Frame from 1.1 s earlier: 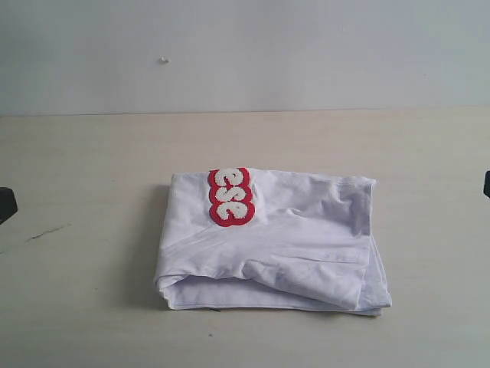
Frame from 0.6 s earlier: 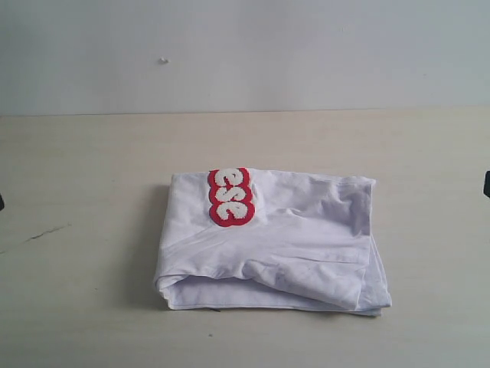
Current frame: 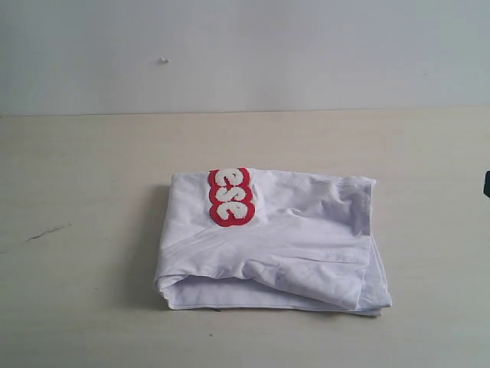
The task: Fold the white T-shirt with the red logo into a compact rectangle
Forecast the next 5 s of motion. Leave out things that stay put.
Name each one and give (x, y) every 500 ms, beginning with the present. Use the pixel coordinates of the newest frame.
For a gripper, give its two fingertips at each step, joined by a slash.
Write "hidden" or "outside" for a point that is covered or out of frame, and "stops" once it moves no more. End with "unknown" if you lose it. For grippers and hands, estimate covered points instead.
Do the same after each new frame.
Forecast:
robot's right gripper: (483, 187)/(484, 187) (483, 187)/(484, 187) (483, 187)/(484, 187) (483, 188)/(484, 188) (483, 188)/(484, 188) outside outside outside outside stops

